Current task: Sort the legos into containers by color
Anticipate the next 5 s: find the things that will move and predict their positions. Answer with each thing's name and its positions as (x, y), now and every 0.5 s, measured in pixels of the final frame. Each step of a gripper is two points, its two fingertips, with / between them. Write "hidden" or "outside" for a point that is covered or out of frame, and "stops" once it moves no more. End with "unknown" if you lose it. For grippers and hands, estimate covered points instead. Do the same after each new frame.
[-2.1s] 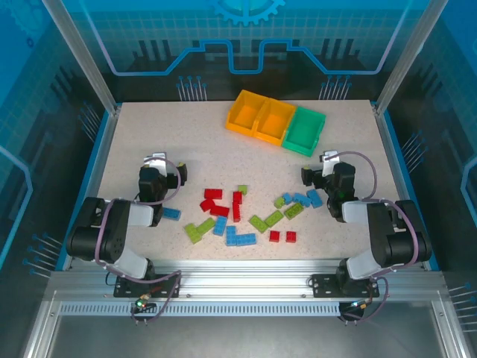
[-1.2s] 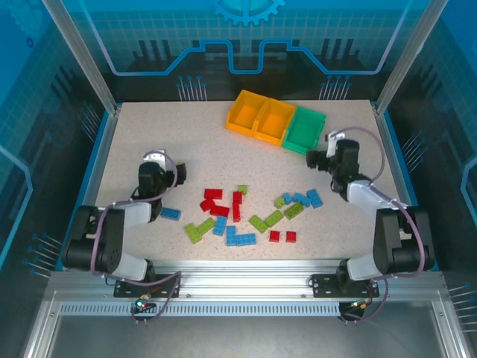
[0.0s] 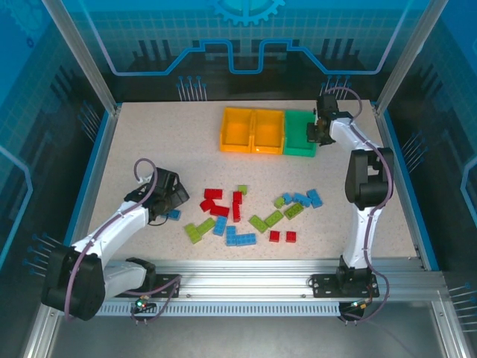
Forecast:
row of joined orange and green bins: (268, 132) (252, 146) (246, 153) stops
long blue brick: (171, 214) hidden (171, 214) hidden hidden hidden hidden (218, 160) stops
robot's left gripper: (156, 208)/(179, 195) (158, 232)/(177, 212) (159, 229)/(176, 208) (159, 229)/(176, 210) (160, 228)/(168, 220) (168, 209)/(175, 202) (201, 148)/(210, 145) (207, 153)/(219, 149) (206, 154)/(225, 148) (202, 151)/(224, 143) (200, 156)/(223, 148)
robot's right gripper: (314, 138)/(316, 138) (296, 144)/(298, 144) (294, 151)/(296, 151) (291, 156)/(306, 154) (302, 174)/(321, 175) (306, 184)/(325, 185) (296, 195)/(314, 193) (298, 196)/(312, 191) (296, 198)/(307, 193) stops

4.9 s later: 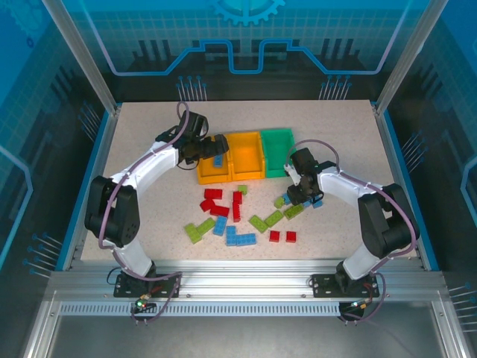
long blue brick: (302, 199) (303, 201) hidden hidden (218, 151) (211, 162) (207, 165) stops
robot's left gripper: (200, 156)/(223, 148) (199, 157)/(222, 150) (196, 161)/(219, 153) (184, 180)/(207, 170) (176, 192)/(199, 182) (175, 198)/(197, 187) (179, 198)/(202, 188) (180, 199)/(203, 190) (180, 200)/(203, 191) (179, 201)/(203, 191) (190, 206)/(214, 202)
robot's right gripper: (295, 198)/(305, 193) (298, 200)/(303, 197) (296, 188)/(301, 186) (250, 155)/(255, 155) (214, 145)/(218, 145) (206, 145)/(221, 147) (246, 172)/(265, 169) (234, 204)/(253, 201) (230, 199)/(247, 198) (235, 199)/(243, 198) (264, 162)/(272, 162)

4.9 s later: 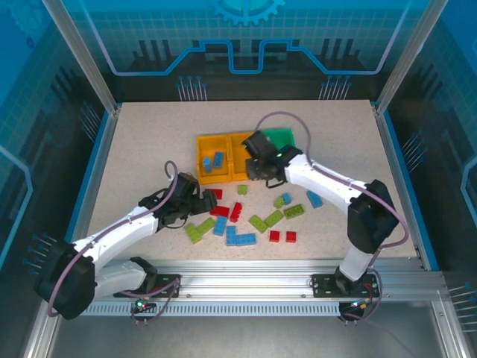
long red brick: (236, 213) (236, 213) (236, 213) (236, 213) (241, 207) (261, 175) (273, 156) (276, 158) hidden hidden hidden
robot's left gripper: (186, 206)/(211, 200) (216, 204)/(241, 209) (226, 207)/(246, 213) (234, 208)/(244, 211) (240, 205)/(245, 206) (266, 165)/(271, 167) (272, 152)/(277, 152) (273, 148)/(286, 148) (249, 150)/(273, 148) (181, 186)/(205, 178) (178, 200)/(202, 192)
robot's right gripper: (253, 170)/(261, 169) (284, 156)/(292, 156) (275, 156)/(292, 156) (296, 163)/(317, 165) (304, 192)/(324, 197) (304, 197)/(322, 200) (306, 201)/(321, 204) (313, 202)/(320, 204) (288, 183)/(295, 183) (226, 163)/(232, 162) (210, 157)/(220, 157)

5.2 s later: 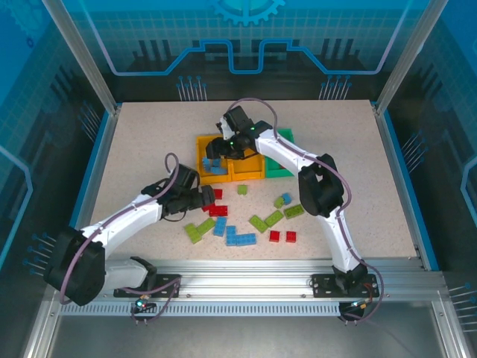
long red brick: (218, 211) (218, 211) hidden (219, 210) hidden hidden (271, 157) hidden hidden hidden (271, 157)
small red brick: (291, 236) (291, 236) (291, 236) (291, 236) (291, 236) (291, 237) (291, 239) (291, 239) (290, 220) (289, 187) (288, 154)
robot's left gripper: (184, 203)/(209, 197) (206, 209)/(229, 207) (212, 212)/(229, 210) (220, 202)/(235, 200) (260, 154)/(276, 153) (270, 154)/(288, 153) (261, 158)/(285, 157) (250, 166)/(275, 165) (241, 173)/(266, 172) (231, 178)/(256, 177) (246, 200)/(272, 203)
robot's right gripper: (208, 156)/(221, 157) (230, 157)/(247, 157) (284, 161)/(303, 165) (301, 179)/(320, 184) (298, 202)/(316, 208) (290, 225)/(307, 230) (286, 232)/(302, 235) (284, 237)/(301, 238) (286, 238)/(296, 237) (289, 209)/(296, 209) (286, 149)/(293, 150)

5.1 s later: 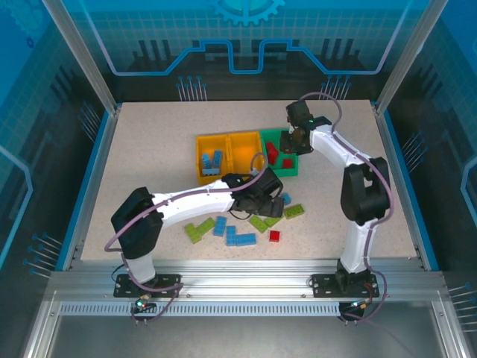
small red brick: (288, 148) (280, 155) (273, 164) (273, 164) (273, 164) hidden (273, 164) stops
small red brick: (274, 236) hidden hidden hidden hidden hidden hidden (282, 162) stops
robot's left gripper: (249, 205)/(276, 209) (257, 226)/(283, 231) (264, 235)/(281, 238) (272, 236)/(279, 237) (265, 220)/(273, 222) (269, 174)/(277, 174) (271, 158)/(279, 157) (272, 152)/(286, 150) (265, 152)/(288, 147) (255, 152)/(279, 147) (240, 164)/(263, 157)
robot's right gripper: (284, 147)/(291, 148) (277, 146)/(293, 148) (287, 157)/(307, 159) (296, 173)/(318, 176) (287, 202)/(310, 203) (283, 215)/(307, 214) (285, 213)/(307, 214) (287, 214)/(307, 214) (291, 214)/(305, 213) (291, 210)/(305, 209) (286, 209)/(308, 206)

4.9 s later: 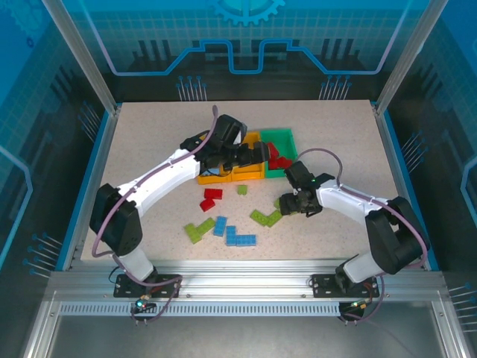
robot's left gripper: (242, 162)/(266, 156) (235, 166)/(259, 159) (217, 183)/(241, 176) (214, 199)/(239, 194) (230, 197)/(252, 197) (238, 196)/(251, 197) (237, 190)/(245, 190) (241, 166)/(252, 166) (232, 184)/(251, 183) (235, 188)/(249, 188) (240, 186)/(248, 186)
robot's right gripper: (287, 208)/(308, 206) (287, 209)/(302, 207) (276, 179)/(292, 177) (245, 151)/(259, 150) (239, 150)/(258, 149) (260, 147)/(282, 147) (286, 193)/(309, 194) (285, 205)/(305, 212) (282, 204)/(303, 211) (282, 204)/(303, 212) (283, 211)/(304, 219)

